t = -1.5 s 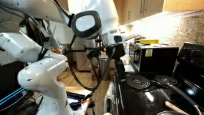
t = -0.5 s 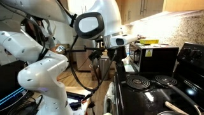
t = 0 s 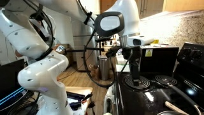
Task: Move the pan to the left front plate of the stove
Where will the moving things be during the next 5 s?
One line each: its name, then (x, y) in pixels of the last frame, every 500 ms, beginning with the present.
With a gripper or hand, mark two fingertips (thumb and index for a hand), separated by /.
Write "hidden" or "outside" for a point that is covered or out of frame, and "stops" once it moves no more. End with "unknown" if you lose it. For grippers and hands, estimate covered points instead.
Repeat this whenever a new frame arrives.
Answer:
hand on the left: outside outside (20, 50)/(23, 52) (19, 51)/(23, 53) (20, 55)/(23, 57) (21, 57)/(24, 60) (19, 58)/(23, 60) (18, 57)/(21, 59) (18, 56)/(22, 59) (20, 56)/(24, 58) (21, 56)/(25, 58)
gripper: (136, 86)/(133, 77) (152, 86)/(150, 79) (167, 88)/(168, 80) (168, 88)/(170, 80) (167, 86)/(175, 80) (167, 91)/(179, 87) (171, 96)/(184, 92) (177, 101)/(187, 97) (180, 101)/(183, 100) (178, 99)/(180, 98) (173, 97)/(180, 94)

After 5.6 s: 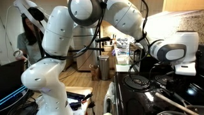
black frying pan: (190, 106) (190, 106) (190, 106) (190, 106) (190, 106) (190, 106) (190, 107) (190, 107) (189, 103) (188, 98) (187, 95)
wooden slotted spatula: (178, 106) (178, 106) (178, 106) (178, 106) (178, 106) (178, 106) (177, 107) (175, 106) (179, 102) (181, 97) (181, 94)
hand on the left: (21, 56)/(25, 58) (22, 58)/(26, 60) (23, 58)/(27, 61) (24, 58)/(27, 62) (24, 59)/(28, 62) (25, 59)/(28, 63) (25, 59)/(28, 62) (25, 57)/(29, 60) (28, 53)/(32, 55) (28, 50)/(32, 53) (21, 50)/(25, 52)
gripper: (172, 95)/(185, 91) (172, 96)/(185, 92) (173, 98)/(186, 94) (175, 95)/(188, 91) (172, 97)/(186, 94) (171, 99)/(184, 98) (173, 102)/(179, 101) (173, 102)/(177, 101) (172, 95)/(175, 94) (168, 89)/(170, 88) (163, 85)/(163, 84)

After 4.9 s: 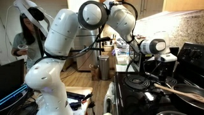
black frying pan: (187, 95) (186, 95) (183, 94) (173, 88) (159, 83) (146, 81) (138, 79) (134, 77) (133, 79) (132, 79) (134, 80)
wooden slotted spatula: (181, 93) (181, 96) (181, 97) (170, 90) (156, 85) (143, 83) (136, 80) (134, 80) (132, 82) (133, 82) (134, 83)
hand on the left: (22, 50)/(27, 52) (11, 51)/(16, 53) (10, 49)/(16, 51) (12, 47)/(18, 50) (9, 46)/(14, 48) (6, 48)/(11, 50) (8, 50)/(13, 53) (9, 53)/(14, 55) (9, 54)/(13, 56) (9, 53)/(13, 55) (9, 52)/(14, 54)
gripper: (163, 85)/(164, 84) (159, 88)/(159, 86) (162, 91)/(160, 89) (151, 84)/(149, 82) (140, 80)/(139, 78) (128, 79)/(127, 77) (122, 78)/(121, 76) (121, 80)/(119, 79) (120, 85)/(117, 84) stops

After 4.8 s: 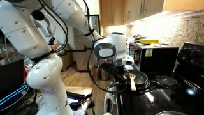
wooden slotted spatula: (133, 82) (135, 84) (136, 84) (136, 83) (135, 83) (135, 82) (135, 82) (138, 82) (139, 83) stops
hand on the left: (9, 52)/(13, 55) (9, 51)/(14, 53) (6, 51)/(11, 53) (3, 51)/(8, 54) (4, 50)/(9, 53) (6, 51)/(10, 54) (7, 51)/(12, 53) (6, 50)/(11, 52) (6, 49)/(11, 51) (6, 48)/(11, 50) (3, 46)/(7, 48)
gripper: (120, 86)/(118, 84) (122, 88)/(119, 86) (123, 87)/(120, 85) (123, 86)/(120, 84) (123, 87)/(120, 85) (123, 87)/(120, 85) (124, 87)/(120, 86) (126, 87)/(123, 85) (128, 88)/(125, 86) (128, 87)/(125, 86) (133, 87)/(124, 83)

